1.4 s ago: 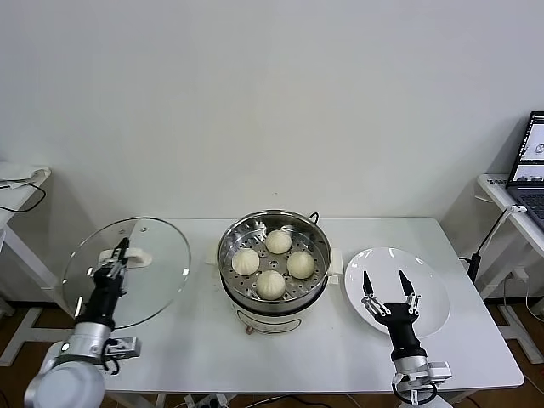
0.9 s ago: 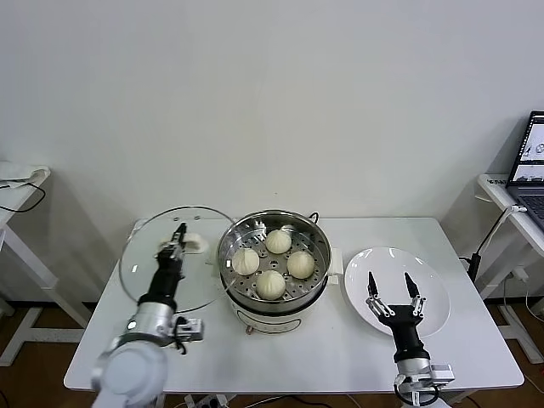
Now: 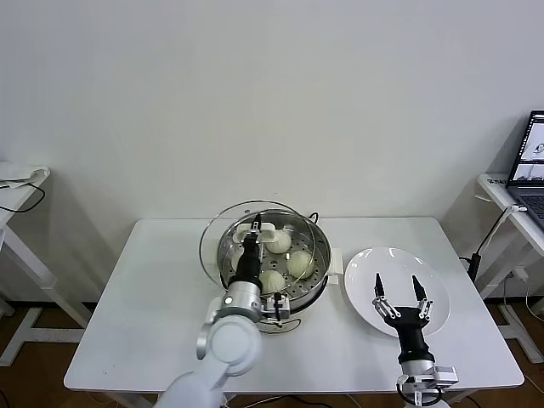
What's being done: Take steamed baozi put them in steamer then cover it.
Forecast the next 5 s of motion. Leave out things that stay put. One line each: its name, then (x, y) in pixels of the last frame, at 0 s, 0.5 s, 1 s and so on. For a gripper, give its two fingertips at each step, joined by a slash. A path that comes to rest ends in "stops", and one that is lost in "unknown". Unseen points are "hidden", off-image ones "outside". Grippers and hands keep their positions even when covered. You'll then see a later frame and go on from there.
glass lid with white handle: (258, 248) (272, 250) (276, 253) stops
robot's left gripper: (257, 213)/(257, 217) (274, 216)/(274, 219) (281, 218)/(281, 222) (278, 219)/(278, 222) (278, 221)/(278, 224) (276, 223)/(276, 227) (275, 222)/(275, 238) (229, 212)/(245, 237) (167, 231)/(206, 248) (149, 246)/(193, 257) (144, 249)/(188, 259)
robot's right gripper: (418, 277)/(382, 274) (416, 278)/(381, 275) (414, 277)/(379, 275) (411, 276)/(376, 274) (410, 276)/(375, 274) (410, 276)/(375, 274) (407, 275)/(373, 274) (403, 269)/(368, 269) (399, 254)/(363, 256) (395, 253)/(359, 257) (398, 257)/(360, 261)

